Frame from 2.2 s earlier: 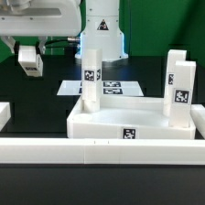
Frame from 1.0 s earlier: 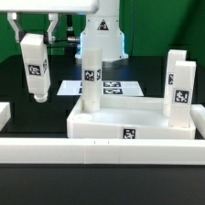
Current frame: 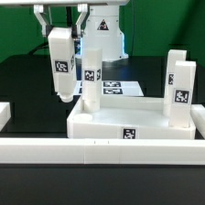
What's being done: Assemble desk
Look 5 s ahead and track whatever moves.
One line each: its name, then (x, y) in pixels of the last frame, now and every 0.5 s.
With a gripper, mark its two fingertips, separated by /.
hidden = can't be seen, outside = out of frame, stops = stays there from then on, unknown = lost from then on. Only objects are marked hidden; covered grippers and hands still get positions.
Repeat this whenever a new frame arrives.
white desk leg: (63, 64) (64, 65) (68, 66) (78, 69) (82, 74) (84, 79) (86, 84) (84, 86) (82, 88) stops
gripper: (53, 38)/(72, 38) (56, 34)/(76, 34) (62, 35)/(81, 35) (73, 38)/(92, 39) (72, 43)/(91, 44) (78, 48)/(97, 50) (80, 55)/(98, 57) (79, 56)/(97, 58) (71, 55)/(105, 59) (65, 52)/(106, 57) (56, 33)/(98, 36)

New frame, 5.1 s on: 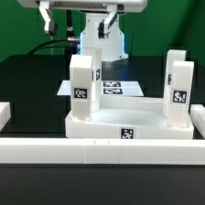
white desk leg: (81, 89) (81, 89) (81, 89) (81, 89) (81, 89) (81, 89) (80, 89) (76, 86) (74, 84) (76, 84) (84, 86)
white desk top with attached legs: (131, 111) (131, 111) (131, 111) (131, 111) (131, 111) (131, 111) (130, 111) (128, 111) (128, 111) (132, 111) (140, 109)
gripper: (55, 34)/(98, 37) (63, 49)/(103, 49) (64, 55)/(105, 52) (60, 58)/(101, 55) (52, 65)/(96, 64) (55, 68)/(99, 68) (67, 71)/(87, 70) (63, 66)/(82, 66) (61, 65)/(80, 65) (63, 65)/(80, 66) (71, 65)/(81, 67)

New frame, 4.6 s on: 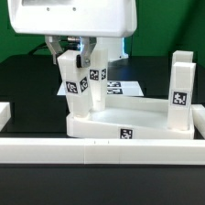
white desk leg: (76, 85) (86, 87) (91, 89) (95, 91) (96, 91) (96, 91) (96, 91) (97, 91) (99, 91) (99, 91) (101, 92)
white desk top with attached legs: (133, 111) (142, 108) (137, 107) (131, 107) (131, 107) (131, 107) (131, 107) (131, 107) (132, 107) stops
gripper: (63, 65)/(79, 66) (73, 65)/(81, 68) (85, 64)/(85, 68) (94, 66)/(89, 70) (93, 66)/(90, 74) (86, 68)/(102, 76) (81, 71)/(115, 74) (85, 72)/(118, 73) (92, 72)/(110, 73) (88, 73)/(102, 74) (92, 72)/(99, 75)

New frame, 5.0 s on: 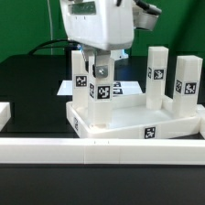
white desk leg: (101, 92) (102, 93) (104, 93) (104, 94) (104, 94) (106, 94) (109, 94) (107, 94) (108, 94) (108, 94) (110, 94)
white desk top with attached legs: (133, 107) (131, 107) (130, 107) (129, 107) (129, 107) (128, 107) (126, 106) (126, 107) (127, 106) stops
gripper: (92, 72)/(99, 75) (98, 73)/(96, 77) (99, 74)/(96, 80) (92, 74)/(106, 81) (86, 74)/(117, 80) (89, 75)/(131, 77) (101, 77)/(119, 77) (95, 77)/(113, 78) (100, 77)/(112, 79) (103, 76)/(107, 81) (101, 75)/(109, 83)

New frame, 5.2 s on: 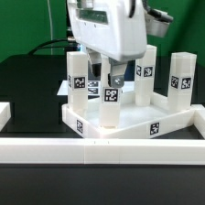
white desk leg: (111, 94) (111, 94) (111, 94) (112, 94) (114, 94) (116, 95) (116, 95) stops
gripper: (98, 75)/(115, 84) (91, 77)/(121, 83) (87, 77)/(129, 79) (95, 78)/(137, 78) (106, 79)/(125, 79) (105, 77)/(124, 78) (110, 78)/(123, 82) (112, 78)/(118, 83) (113, 78)/(117, 83) (105, 77)/(128, 86) (94, 78)/(132, 83)

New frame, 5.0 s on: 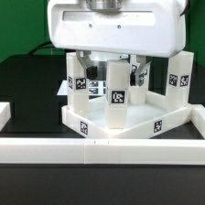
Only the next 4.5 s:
white desk leg: (117, 94) (117, 94) (112, 94) (108, 94) (107, 95) (110, 96) (114, 96) stops
white desk top with attached legs: (127, 105) (127, 105) (127, 105) (126, 105) (126, 105) (124, 105) (123, 105) (127, 105) stops
gripper: (94, 78)/(132, 83) (87, 80)/(131, 81) (98, 80)/(118, 80) (98, 80)/(117, 81) (95, 80)/(110, 83) (100, 80)/(108, 84) (107, 80)/(108, 85) (107, 77)/(115, 87) (105, 78)/(131, 87) (102, 79)/(140, 84)

